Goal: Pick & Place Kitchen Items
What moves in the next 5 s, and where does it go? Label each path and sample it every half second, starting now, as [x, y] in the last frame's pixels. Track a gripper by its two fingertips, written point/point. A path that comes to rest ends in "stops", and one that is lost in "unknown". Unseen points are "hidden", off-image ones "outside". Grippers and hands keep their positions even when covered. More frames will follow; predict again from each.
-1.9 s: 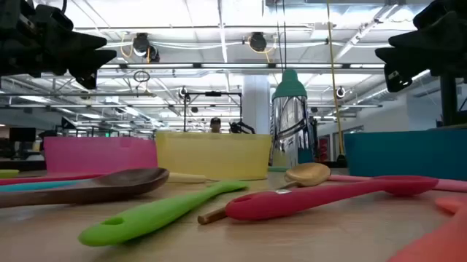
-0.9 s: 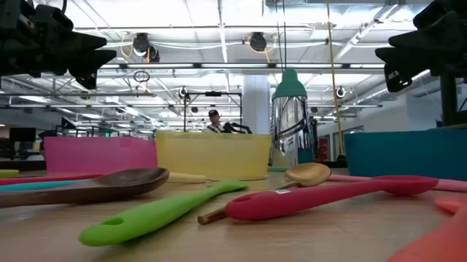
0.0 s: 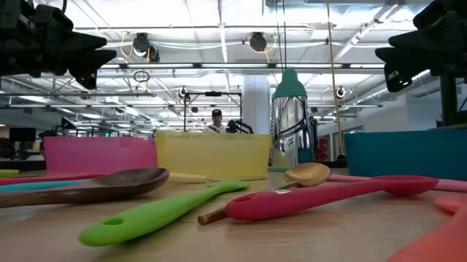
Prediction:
robot's left gripper: [116, 54]/[106, 43] [116, 54]/[106, 43] [116, 54]/[106, 43] [116, 54]/[106, 43] [116, 54]/[106, 43] [116, 54]/[106, 43] [116, 54]/[106, 43] [116, 54]/[106, 43] [116, 63]/[107, 51] [117, 58]/[107, 47] [127, 13]/outside
robot's right gripper: [390, 50]/[378, 60] [390, 50]/[378, 60] [390, 51]/[378, 60] [390, 50]/[378, 60] [390, 50]/[378, 60] [390, 46]/[378, 57] [389, 46]/[378, 56] [369, 33]/[363, 42] [363, 36]/[360, 44] [366, 25]/[356, 36] [340, 2]/[316, 27]

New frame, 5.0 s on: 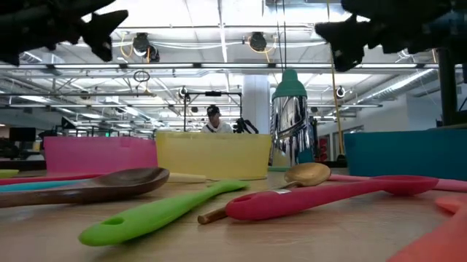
red silicone spoon: [332, 195] [332, 195] [332, 195] [330, 193] [329, 192] [327, 191] [324, 191] [328, 161] [344, 89] [388, 86] [424, 125]
light wooden spoon: [271, 191] [271, 191] [271, 191] [269, 191] [266, 190] [264, 190] [261, 190] [254, 189] stops
green silicone spatula: [162, 212] [162, 212] [162, 212] [161, 212] [160, 212] [158, 212] [156, 211] [144, 210] [139, 210] stops
robot's left gripper: [129, 11]/outside [164, 9]/outside [171, 31]/[163, 20] [171, 31]/[162, 21] [170, 35]/[161, 25] [170, 35]/[161, 24] [169, 39]/[160, 28] [169, 40]/[160, 29] [168, 43]/[159, 32] stops
robot's right gripper: [338, 7]/[314, 31] [352, 85]/[312, 107] [385, 180]/[340, 184] [364, 197]/[348, 194] [340, 105]/[340, 105] [326, 93]/[310, 100] [335, 222]/[313, 217] [316, 202]/[310, 201] [324, 67]/[319, 69] [351, 92]/[353, 93] [385, 144]/[389, 144]

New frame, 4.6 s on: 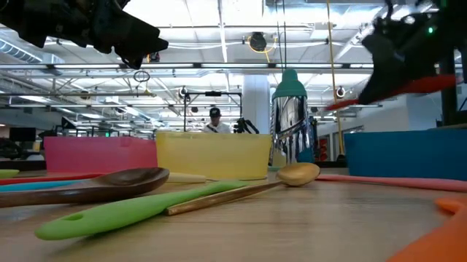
red silicone spoon: [398, 90] [431, 133] hidden hidden hidden hidden hidden hidden hidden hidden hidden
light wooden spoon: [252, 188] [252, 188] [252, 188] [252, 188] [252, 188] [252, 188] [254, 188] [257, 186] [277, 170] [328, 63] [374, 114]
dark wooden spoon: [89, 189] [89, 189] [89, 189] [89, 189] [89, 189] [89, 189] [89, 189] [89, 188] [69, 179] stops
green silicone spatula: [139, 210] [139, 210] [139, 210] [139, 210] [139, 210] [139, 210] [139, 210] [113, 200] [109, 194] stops
robot's left gripper: [168, 44]/[159, 33] [168, 43]/[159, 33] [167, 44]/[159, 33] [167, 44]/[159, 33] [165, 43]/[155, 30] [144, 12]/outside [134, 4]/outside [134, 5]/outside [134, 5]/outside [133, 8]/outside [132, 15]/outside
robot's right gripper: [358, 101]/[361, 102] [385, 148]/[389, 148] [374, 157]/[383, 157] [316, 89]/[319, 93] outside/[295, 5] [263, 105]/[245, 112] [275, 186]/[258, 185] [274, 195]/[271, 195] [295, 152]/[294, 153] [328, 61]/[327, 62] [361, 113]/[361, 113]

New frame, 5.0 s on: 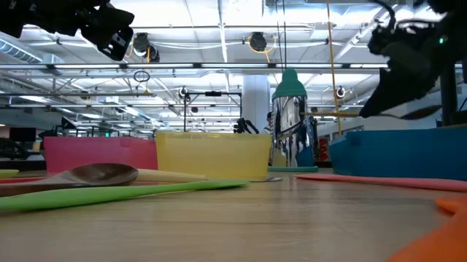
robot's left gripper: [132, 15]/outside [132, 15]/outside [132, 14]/outside [132, 14]/outside [132, 14]/outside [133, 14]/outside [133, 15]/outside [131, 19]/outside [144, 45]/[131, 22] [114, 110]/[105, 92] outside
robot's right gripper: [361, 113]/[361, 113] [380, 145]/[380, 145] [389, 159]/[392, 159] [346, 133]/[351, 134] [362, 150]/[366, 150] [368, 160]/[368, 160] [364, 155]/[364, 155] [312, 100]/[312, 100] [294, 12]/[294, 15] [289, 6]/[285, 18] [290, 2]/[284, 12]

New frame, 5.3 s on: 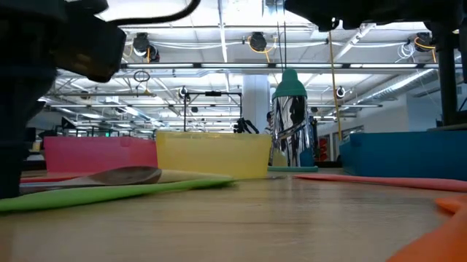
dark wooden spoon: [82, 181] [91, 156] [118, 117] [207, 38] [252, 25] [256, 25] [259, 26] [261, 27] [279, 31] [305, 42] [327, 56]
robot's left gripper: outside [27, 199]/[27, 201] [123, 114]/[126, 113] [233, 25]/[235, 23] [272, 5]/[276, 2] [277, 4]/[280, 1] [277, 3]/[281, 0] [278, 6]/[283, 1] [274, 15]/[279, 11] [268, 22]/[273, 18] [263, 33]/[268, 30]
robot's right gripper: outside/[283, 2] outside/[280, 4] [284, 0]/[280, 6] [289, 21]/[282, 29] [265, 30]/[259, 38] [263, 8]/[258, 18] [261, 11]/[260, 14] [261, 15]/[260, 18] [272, 21]/[271, 23] [315, 66]/[314, 68] [338, 82]/[338, 84]

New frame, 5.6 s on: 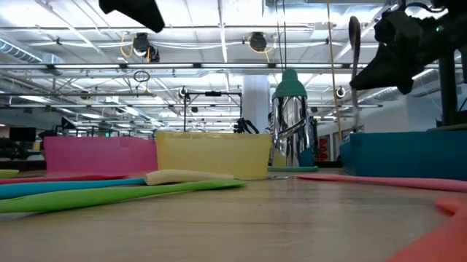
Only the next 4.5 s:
teal plastic bin: [406, 155] [406, 155] [402, 155] [396, 154] stops
yellow-green silicone spoon: [7, 173] [7, 173] [7, 173] [7, 173] [7, 173] [7, 173] [7, 173] [8, 172] [18, 157] [67, 93]
robot's left gripper: [161, 32]/[163, 29] [157, 39]/[158, 38] [159, 42]/[159, 41] [152, 46]/[152, 45] [113, 52]/[113, 50] [16, 94]/[15, 91] outside outside outside [99, 89]/[101, 87]
robot's right gripper: [351, 82]/[352, 84] [386, 124]/[388, 126] [399, 161]/[402, 162] [379, 140]/[385, 145] [339, 18]/[335, 31] [345, 13]/[334, 30] [338, 34]/[328, 50] [336, 44]/[326, 58] [336, 44]/[326, 58] [324, 39]/[315, 54]

